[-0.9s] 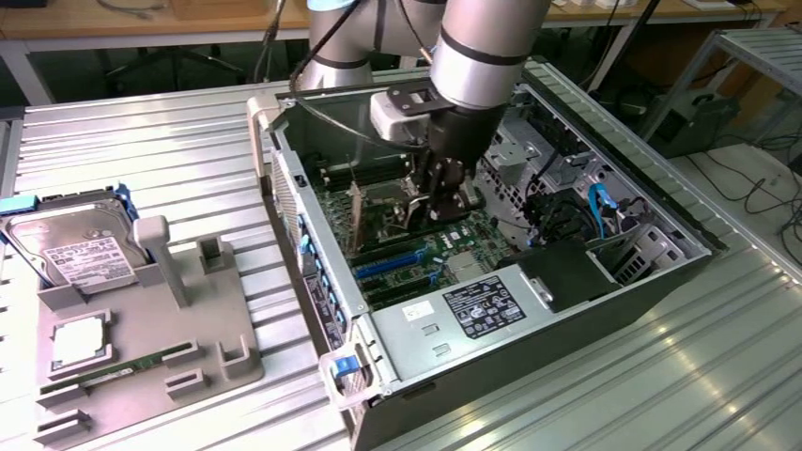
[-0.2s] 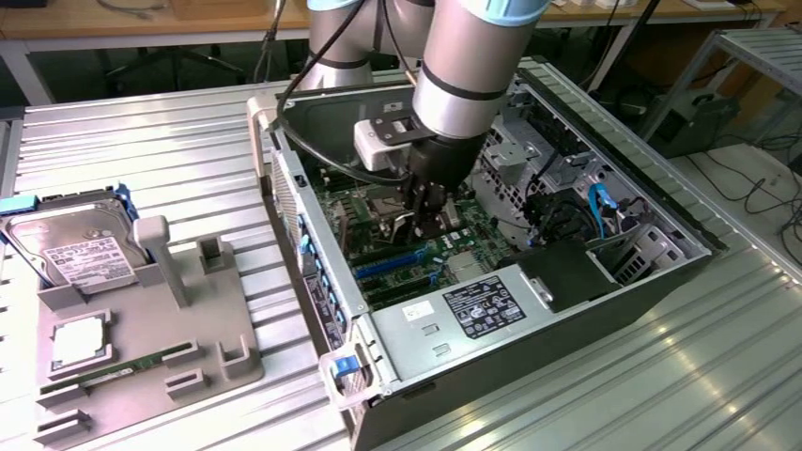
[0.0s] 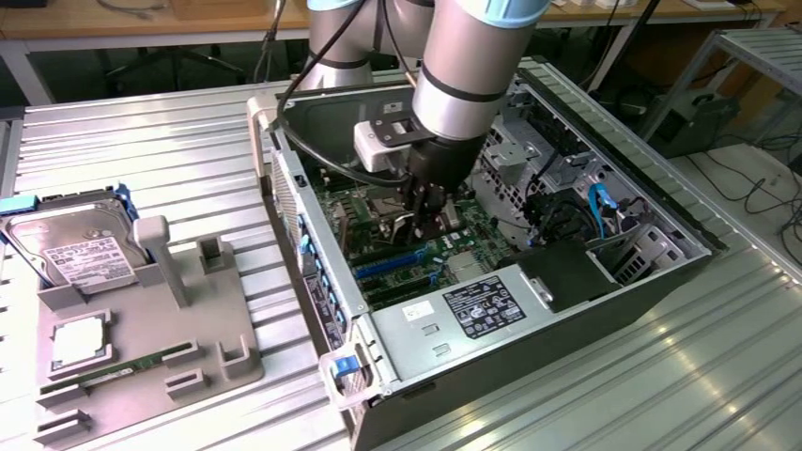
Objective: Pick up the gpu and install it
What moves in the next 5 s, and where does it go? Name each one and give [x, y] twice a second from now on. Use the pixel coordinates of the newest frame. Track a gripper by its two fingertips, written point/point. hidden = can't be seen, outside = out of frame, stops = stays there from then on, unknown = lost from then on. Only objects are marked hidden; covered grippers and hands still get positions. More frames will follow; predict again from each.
green graphics card: [382, 238] [381, 241] [381, 242] [381, 244] [381, 246] [381, 248] [381, 250] [382, 252] stops
gripper: [408, 229]/[414, 240] [406, 231]/[412, 242] [404, 234]/[410, 245] [404, 236]/[409, 247] [402, 238]/[408, 249] [400, 241]/[405, 252] [397, 243]/[403, 254] [396, 246]/[401, 257] stops

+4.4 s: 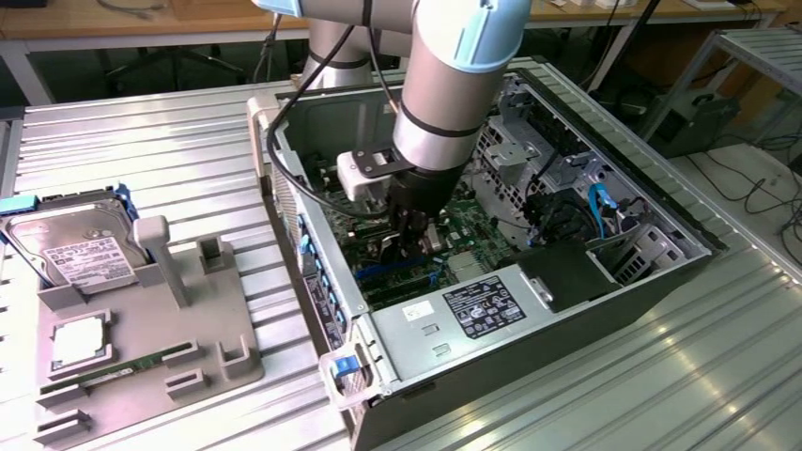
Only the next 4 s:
gripper: [395, 248]/[400, 259] [394, 250]/[399, 261] [393, 251]/[399, 262] [393, 252]/[398, 263] [392, 254]/[397, 265] [392, 255]/[397, 265] [391, 251]/[399, 266] [394, 241]/[402, 257] [397, 230]/[405, 246]

